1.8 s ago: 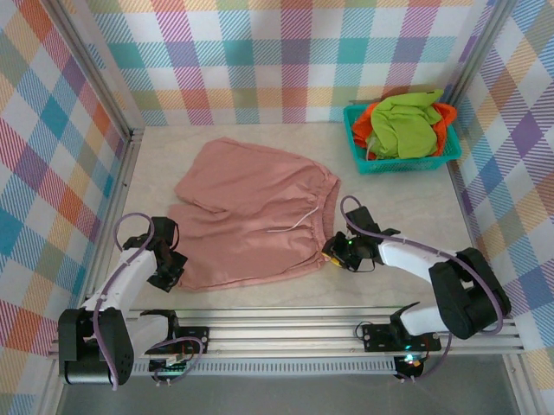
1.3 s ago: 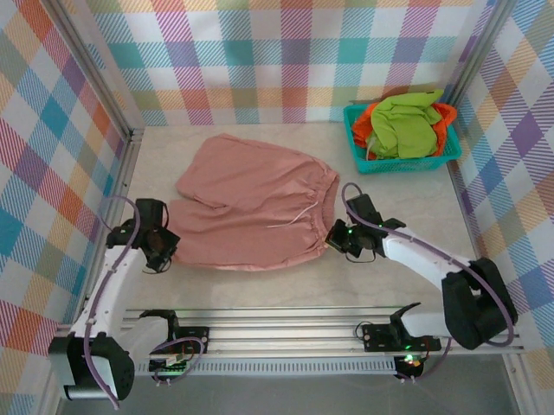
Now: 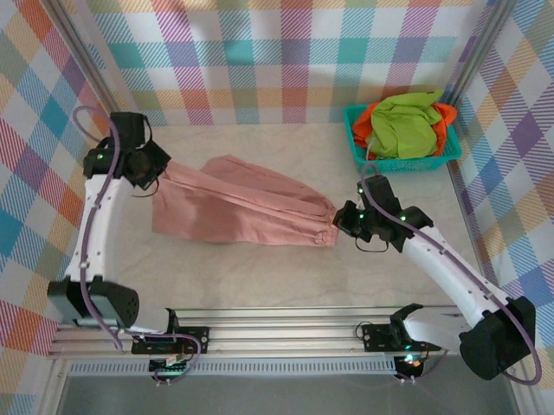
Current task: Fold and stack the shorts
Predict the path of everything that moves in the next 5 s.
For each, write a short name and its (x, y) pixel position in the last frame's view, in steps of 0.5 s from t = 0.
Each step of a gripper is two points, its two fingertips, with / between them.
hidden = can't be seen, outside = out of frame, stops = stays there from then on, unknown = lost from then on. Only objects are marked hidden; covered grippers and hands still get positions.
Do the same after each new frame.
pink shorts: (237, 204) (245, 201) (259, 195) (257, 201) (256, 207) (255, 213) (249, 217) (253, 219) stops
robot's left gripper: (157, 166)/(157, 166) (181, 152)/(181, 152) (184, 139)/(204, 117) (195, 186)/(214, 165) (192, 218)/(211, 198) (183, 243)/(202, 221) (185, 219)/(205, 198) (187, 244)/(206, 223) (191, 218)/(208, 200) (200, 240)/(217, 220) (200, 237)/(217, 218)
robot's right gripper: (336, 221)/(337, 221) (338, 206)/(338, 207) (349, 171)/(364, 191) (306, 169)/(325, 186) (316, 179)/(334, 196) (313, 181)/(331, 198) (305, 194)/(322, 209) (310, 217)/(327, 234) (327, 203)/(348, 213) (330, 212)/(348, 227) (321, 213)/(335, 228)

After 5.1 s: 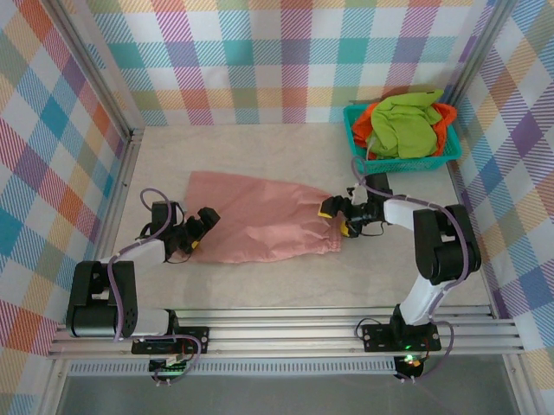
pink shorts: (255, 218) (249, 218) (272, 219) (301, 220) (311, 221) (307, 221) (299, 221) (290, 223) stops
robot's left gripper: (200, 237)/(217, 218) (198, 238)/(215, 219) (193, 234)/(211, 216) (193, 231)/(212, 213) (214, 219)/(235, 206) (241, 234)/(255, 225) (252, 244)/(259, 240) (248, 245)/(258, 239) (236, 206)/(254, 197) (243, 212)/(257, 204) (248, 211)/(255, 207)
robot's right gripper: (319, 214)/(333, 228) (318, 223)/(322, 227) (331, 216)/(332, 217) (372, 192)/(373, 192) (371, 206)/(373, 205) (354, 195)/(355, 195) (314, 187)/(315, 186) (244, 208)/(261, 205) (293, 180)/(314, 185) (288, 178)/(308, 181) (288, 185)/(304, 186)

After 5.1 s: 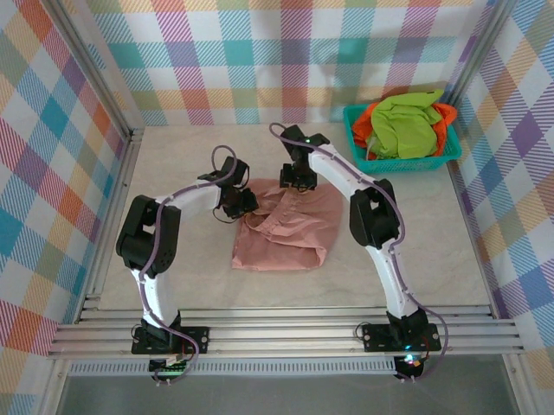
pink shorts: (287, 225) (287, 225) (283, 221) (279, 221) (276, 222) (273, 223) (273, 223) (273, 222) (265, 229) (261, 235) (260, 235)
robot's left gripper: (249, 211)/(254, 209) (253, 209)/(254, 209) (258, 184)/(258, 184) (253, 179)/(253, 178) (219, 205)/(234, 194) (207, 207)/(223, 193) (237, 224)/(249, 216) (247, 216)/(247, 216) (234, 238)/(234, 238) (216, 227)/(236, 214) (231, 214)/(249, 195)
robot's right gripper: (286, 187)/(302, 188) (291, 193)/(291, 193) (288, 171)/(289, 171) (262, 179)/(262, 179) (240, 191)/(244, 192) (224, 178)/(242, 184) (280, 170)/(302, 177) (293, 206)/(315, 212) (298, 209)/(321, 214) (286, 220)/(309, 225) (255, 231)/(276, 235)

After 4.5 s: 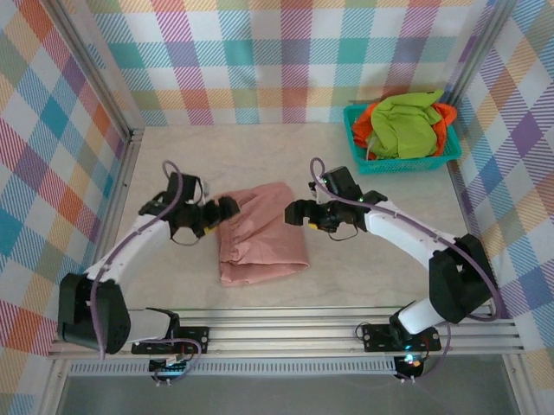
pink shorts: (261, 235) (260, 235) (260, 234) (260, 234) (261, 234) (261, 233) (262, 231) (263, 229) (266, 228) (303, 224) (363, 222)
robot's left gripper: (216, 225)/(236, 212) (231, 214)/(249, 196) (230, 220)/(249, 203) (224, 211)/(244, 195) (226, 229)/(245, 211) (228, 249)/(247, 232) (229, 245)/(249, 230) (229, 245)/(249, 229) (229, 244)/(249, 229) (219, 232)/(241, 217) (219, 233)/(240, 218)
robot's right gripper: (286, 220)/(308, 225) (255, 231)/(276, 236) (265, 253)/(286, 259) (268, 253)/(289, 259) (275, 203)/(297, 210) (294, 211)/(317, 215) (288, 219)/(308, 223) (286, 221)/(300, 226) (290, 221)/(292, 222) (335, 211)/(336, 210) (395, 204)/(396, 203)

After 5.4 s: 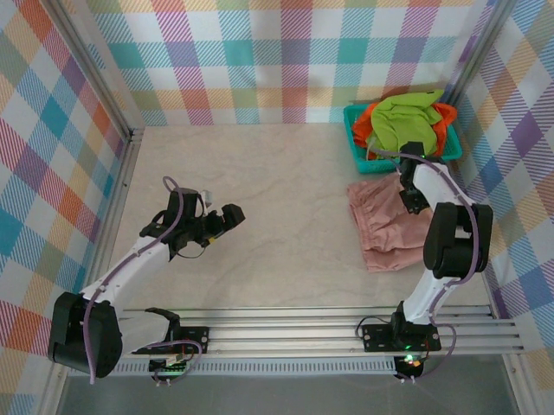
pink shorts: (397, 223) (410, 224) stops
lime green shorts: (403, 125) (403, 125) (403, 125) (403, 125) (403, 125) (403, 125) (396, 126) (389, 126) (325, 154) (250, 187) (225, 211)
robot's left gripper: (221, 231)/(242, 217) (222, 231)/(243, 216) (218, 231)/(239, 216) (214, 236)/(236, 220) (214, 236)/(235, 220) (214, 236)/(236, 220) (214, 236)/(236, 220) (214, 238)/(235, 222) (212, 237)/(234, 221) (200, 227)/(221, 211) (186, 226)/(213, 210)
robot's right gripper: (428, 206)/(428, 206) (428, 183)/(459, 178) (370, 132)/(400, 132) (381, 148)/(397, 147) (381, 139)/(394, 139) (386, 139)/(395, 140) (384, 143)/(385, 143) (387, 95)/(388, 95) (339, 58)/(340, 59) (235, 121)/(253, 115) (264, 220)/(284, 217)

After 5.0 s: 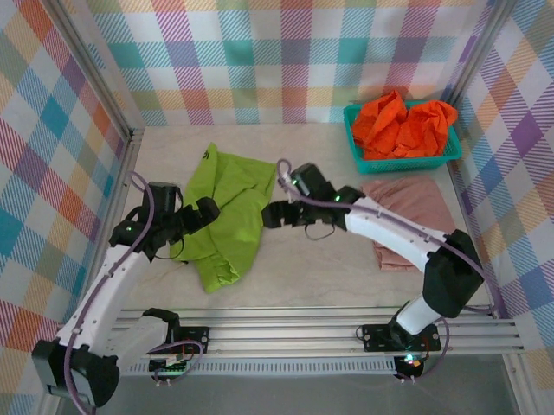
lime green shorts: (225, 211) (225, 208) (226, 204) (229, 194) (230, 194) (227, 200) (227, 198) (228, 195) (250, 189) stops
robot's left gripper: (187, 226)/(213, 210) (175, 238)/(198, 220) (189, 233)/(193, 230) (192, 224)/(192, 224) (192, 245)/(210, 226) (173, 224)/(193, 201) (146, 226)/(159, 198) (148, 223)/(160, 195) (165, 218)/(178, 195) (175, 210)/(188, 192) (184, 196)/(187, 192)
robot's right gripper: (264, 219)/(285, 216) (239, 242)/(263, 240) (241, 237)/(244, 237) (269, 170)/(270, 170) (273, 145)/(290, 148) (220, 254)/(239, 242) (209, 269)/(225, 250) (233, 254)/(233, 254) (294, 226)/(295, 225) (297, 230)/(298, 229) (298, 231)/(300, 230)

